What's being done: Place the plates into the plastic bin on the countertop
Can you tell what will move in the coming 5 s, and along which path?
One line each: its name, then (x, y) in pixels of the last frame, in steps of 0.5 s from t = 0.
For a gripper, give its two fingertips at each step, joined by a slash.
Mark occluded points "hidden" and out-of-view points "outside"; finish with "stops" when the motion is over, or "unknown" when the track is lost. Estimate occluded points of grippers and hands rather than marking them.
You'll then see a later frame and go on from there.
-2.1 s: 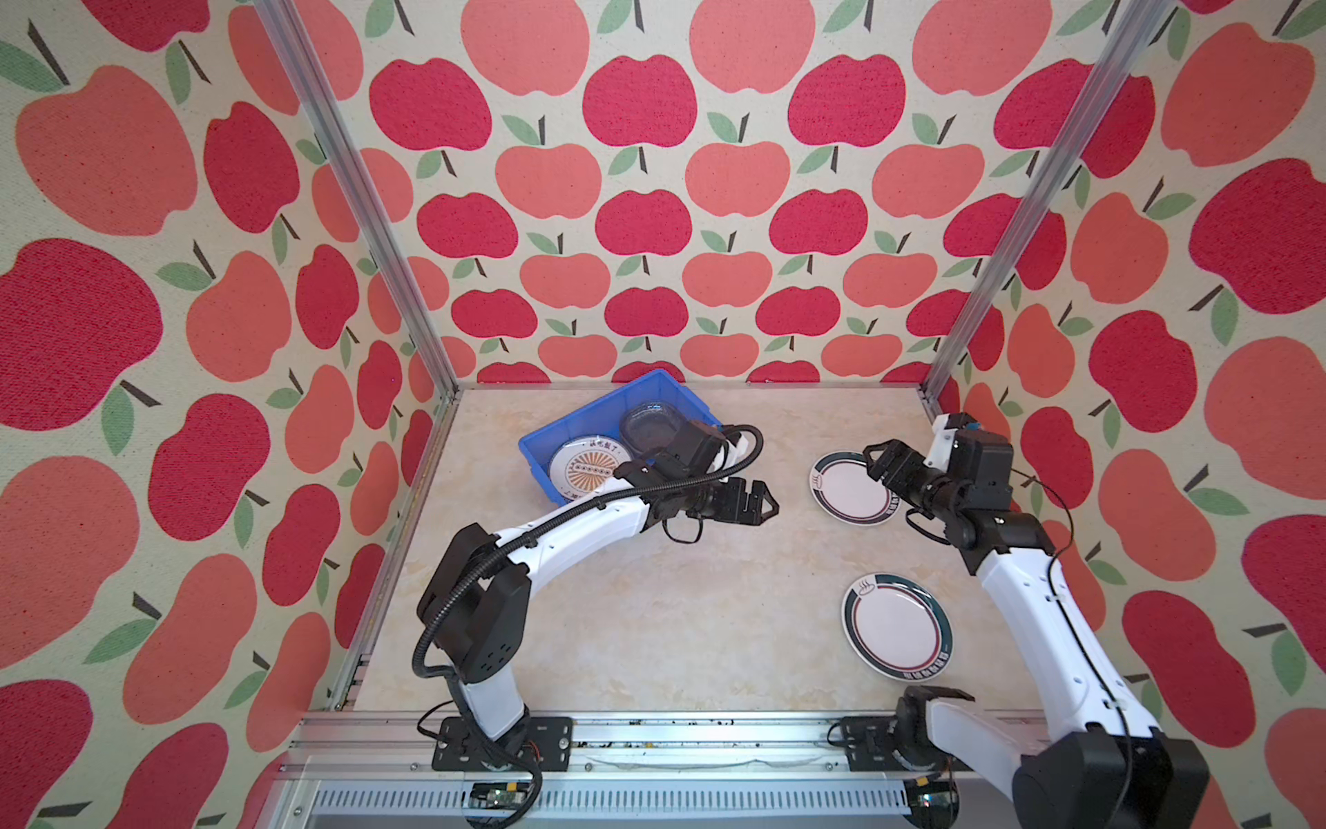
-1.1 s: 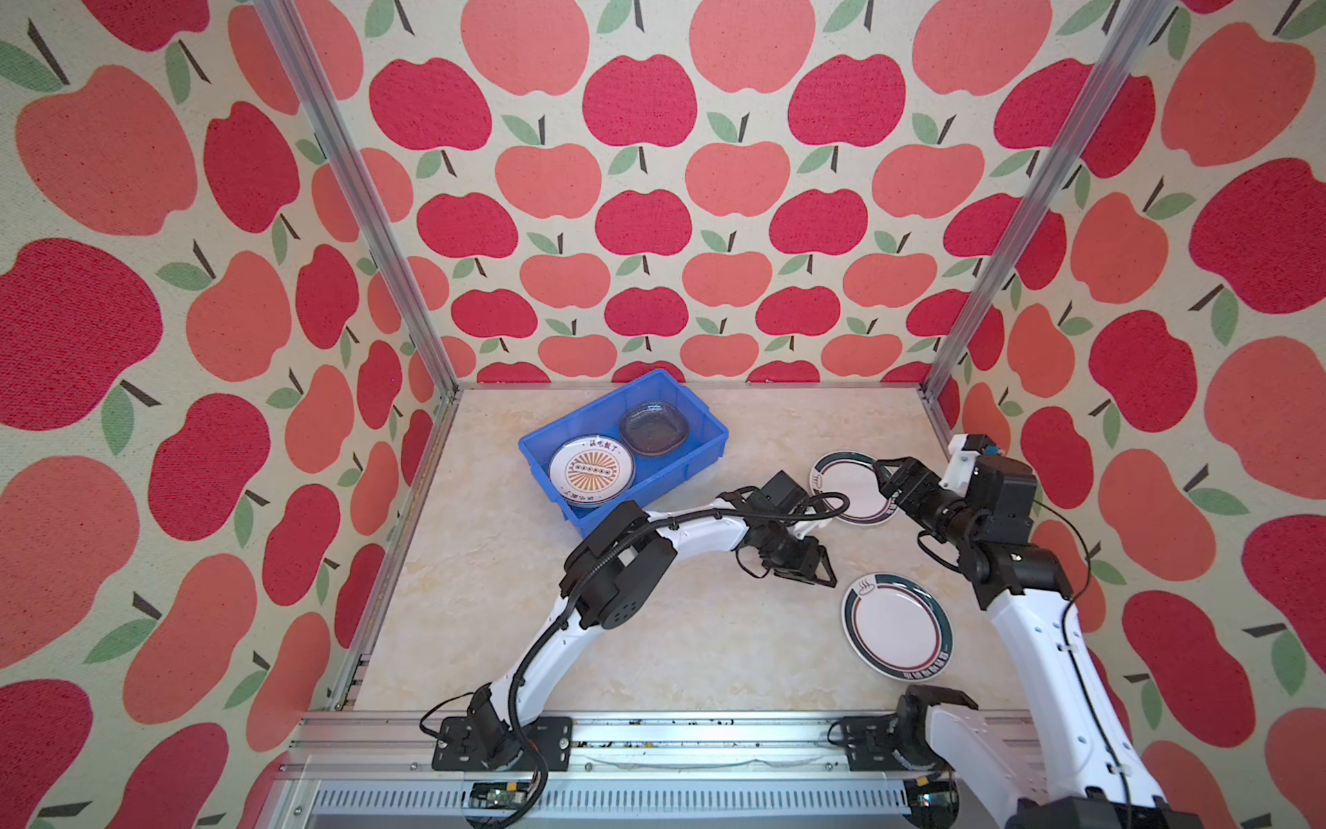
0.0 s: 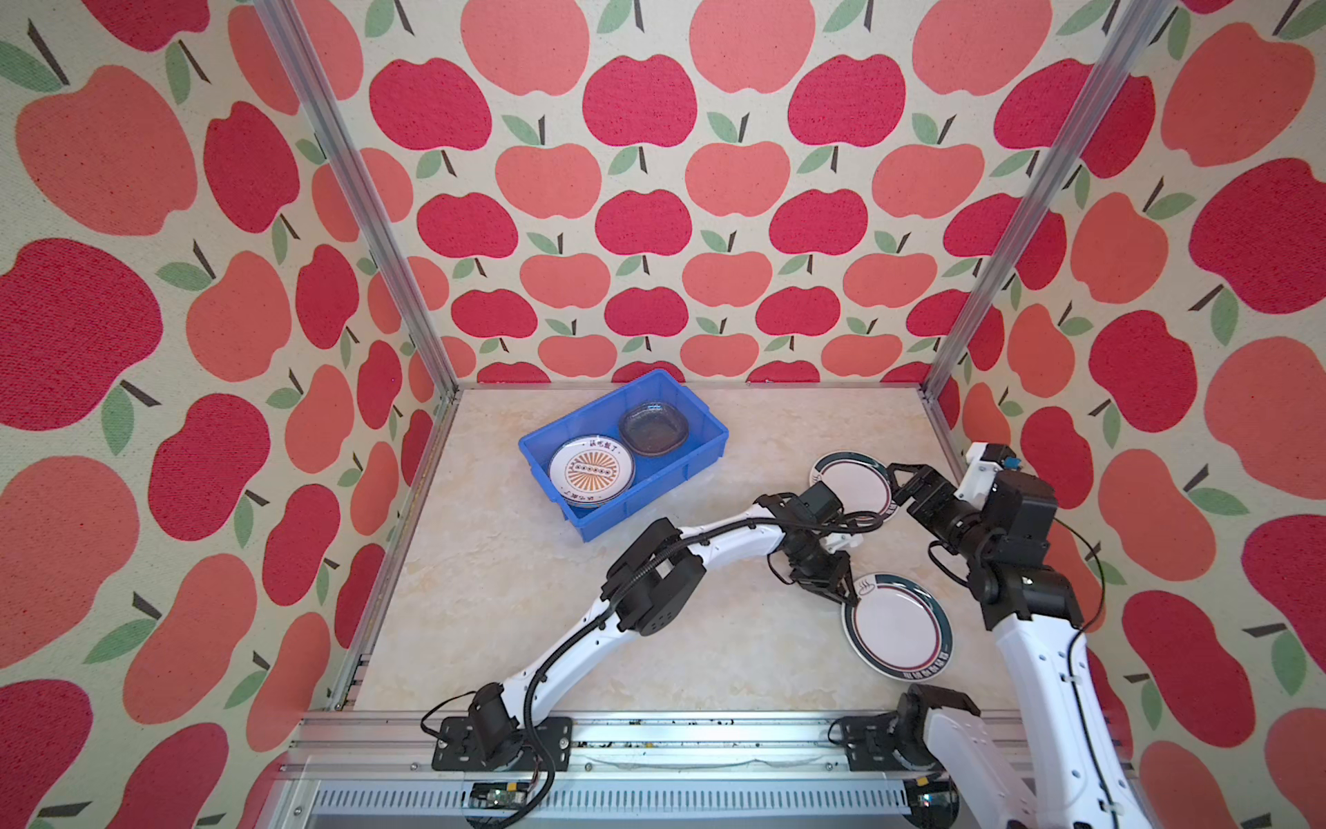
white plate with dark green rim: (897, 626) (897, 628) (856, 601) (791, 530) (727, 453) (666, 423) (650, 421) (625, 414) (615, 427) (603, 441) (594, 457)
robot's left gripper: (850, 604)/(859, 605) (851, 604)/(856, 605) (831, 595)/(833, 594) (759, 510)/(761, 509) (680, 459)/(681, 458) (623, 440)/(625, 439) (609, 441)/(610, 439) (573, 461)/(594, 436) (527, 478)/(559, 446) (529, 487)/(560, 455) (531, 489)/(562, 457)
robot's right gripper: (891, 467)/(920, 493) (890, 470)/(919, 496) (883, 467)/(910, 492) (873, 418)/(892, 434) (817, 402)/(829, 410) (731, 408)/(741, 414) (691, 408)/(696, 412) (666, 402)/(667, 402) (651, 407)/(652, 408) (640, 427)/(641, 428) (625, 445)/(626, 446)

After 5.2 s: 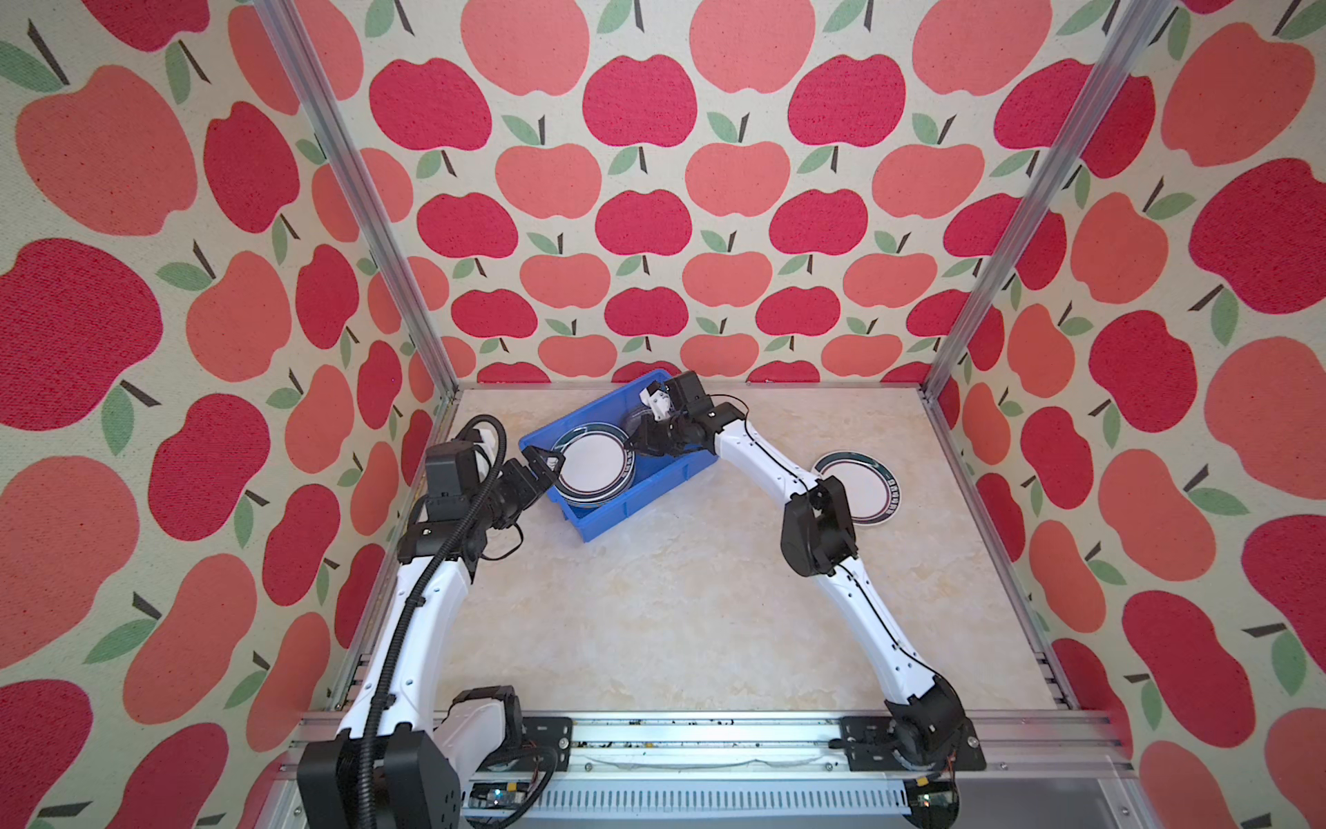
white plate with dark green rim: (854, 487) (854, 487) (854, 487) (854, 487) (854, 487) (854, 487) (854, 487) (854, 487) (854, 487) (849, 484) (836, 457)
robot's left gripper: (531, 489)/(562, 457) (531, 490)/(562, 457) (534, 491)/(565, 459) (548, 491)/(580, 461) (613, 468)/(652, 453) (660, 457)/(697, 445) (663, 457)/(697, 444) (659, 452)/(691, 436) (657, 452)/(689, 435) (656, 453)/(688, 435) (643, 455)/(674, 437)
robot's right gripper: (625, 445)/(626, 446) (620, 441)/(630, 443) (612, 451)/(631, 452) (618, 447)/(638, 446) (725, 369)/(745, 371) (877, 480)/(888, 495) (904, 499)/(913, 515) (893, 511)/(900, 526) (886, 505)/(891, 517) (882, 506)/(883, 509) (868, 497)/(868, 499)

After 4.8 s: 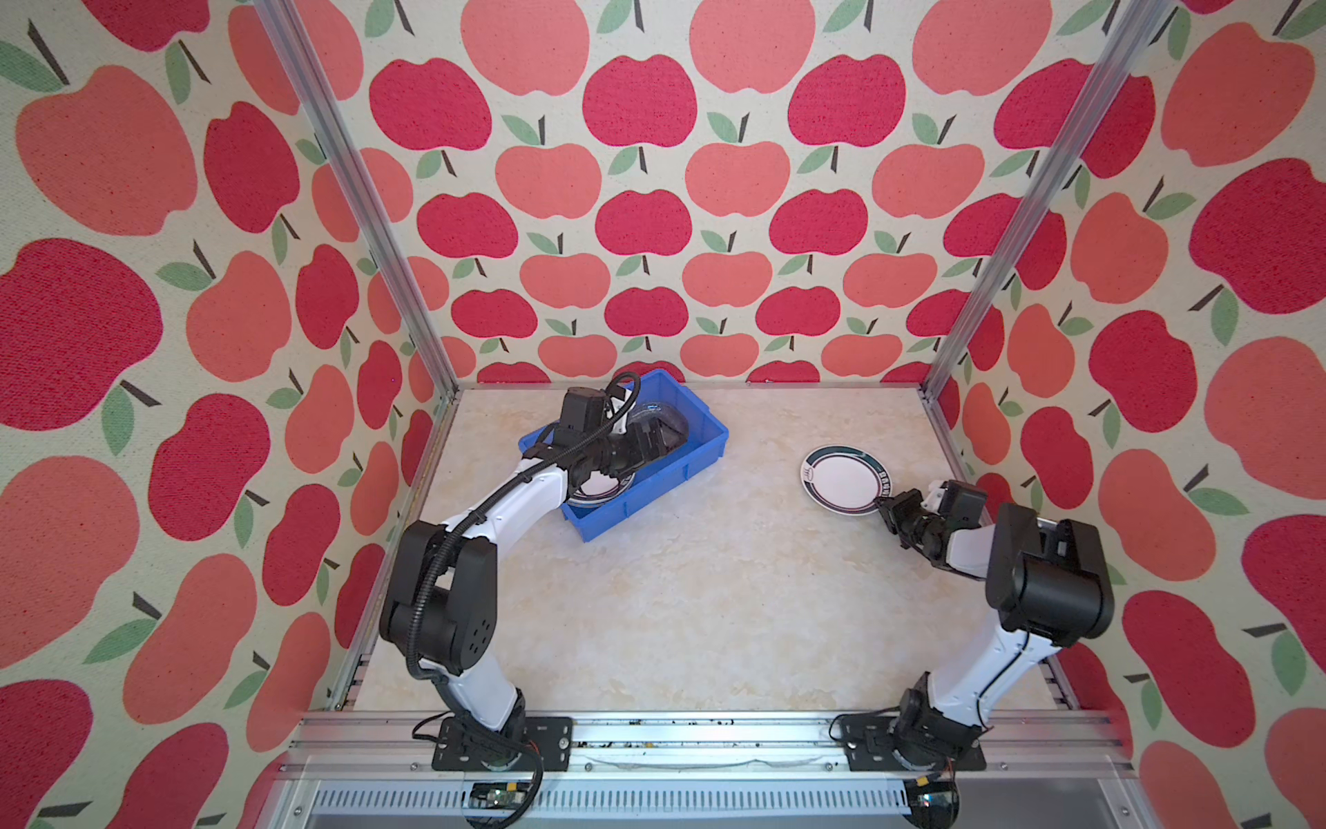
white plate with dark green rim: (845, 481) (816, 409) (712, 361) (638, 416) (597, 449) (595, 457) stops
robot's left gripper: (653, 456)/(684, 438) (594, 452)/(626, 432) (530, 482)/(567, 458) (541, 490)/(574, 465) stops
robot's right gripper: (876, 500)/(877, 503) (854, 435)/(855, 436) (736, 358)/(737, 359) (638, 412)/(640, 412) (631, 439)/(633, 439) (627, 444)/(629, 445) (625, 442)/(632, 445) (630, 447)/(639, 450) (624, 442)/(629, 443) (629, 439)/(634, 440) (648, 435)/(653, 436)

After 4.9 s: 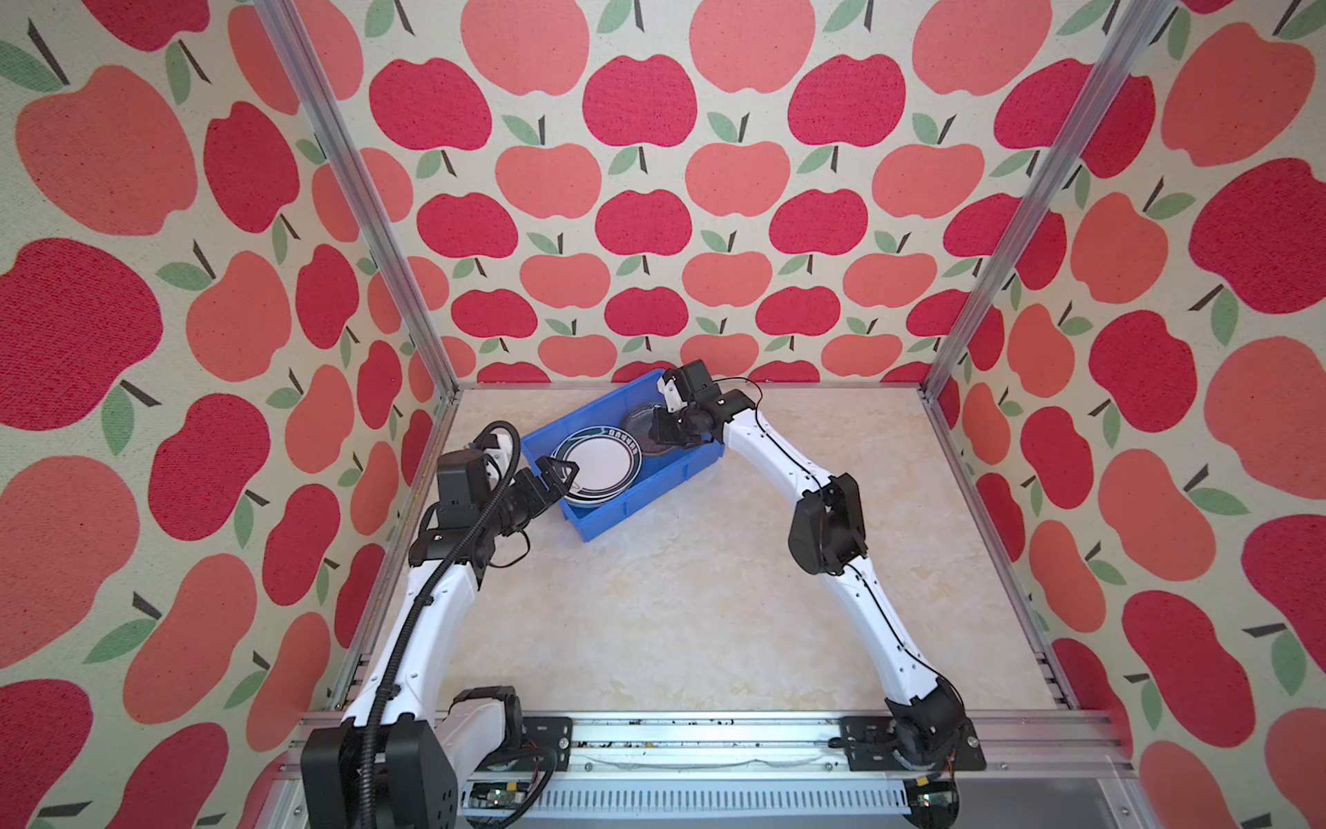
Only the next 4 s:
robot's left gripper: (544, 493)/(576, 467) (544, 494)/(575, 468) (542, 500)/(573, 472) (525, 498)/(561, 471) (488, 481)/(542, 471) (474, 512)/(525, 501) stops
robot's right gripper: (649, 435)/(653, 435) (639, 443)/(643, 443) (631, 448)/(635, 449) (654, 416)/(664, 416) (757, 422)/(808, 413) (816, 458)/(872, 452) (851, 488)/(908, 486) (858, 505)/(910, 508) (853, 491)/(905, 493)

